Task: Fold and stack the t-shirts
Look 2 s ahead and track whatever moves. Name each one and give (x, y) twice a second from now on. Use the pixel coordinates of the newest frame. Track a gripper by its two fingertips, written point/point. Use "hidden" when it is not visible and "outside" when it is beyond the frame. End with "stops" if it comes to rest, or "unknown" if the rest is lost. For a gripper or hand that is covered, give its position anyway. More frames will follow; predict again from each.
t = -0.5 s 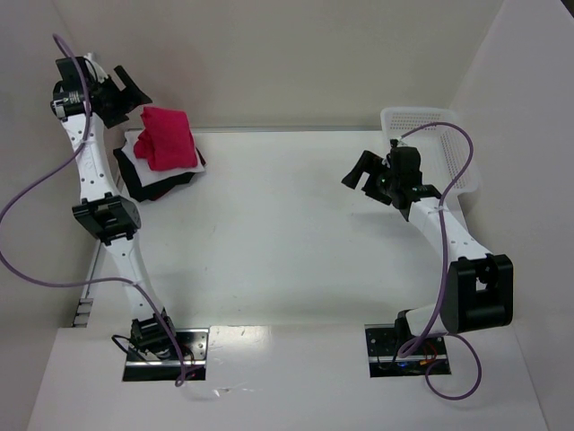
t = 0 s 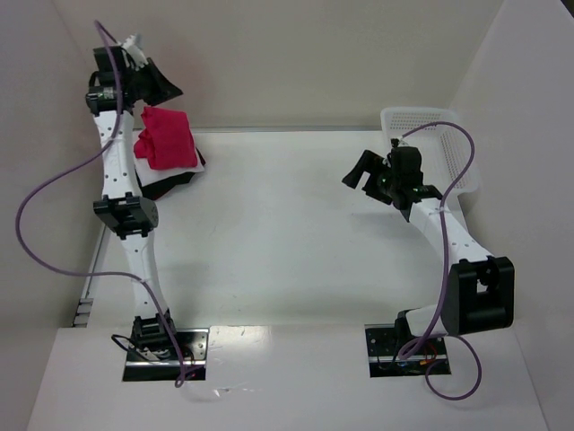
robot's left gripper: (180, 92)/(180, 92) (178, 127)/(178, 127) (152, 145)/(152, 145) (142, 147)/(149, 143) (111, 117)/(140, 103)
robot's right gripper: (345, 180)/(368, 191) (348, 180)/(372, 191) (347, 183)/(370, 194) (349, 182)/(372, 193) (374, 139)/(399, 152)

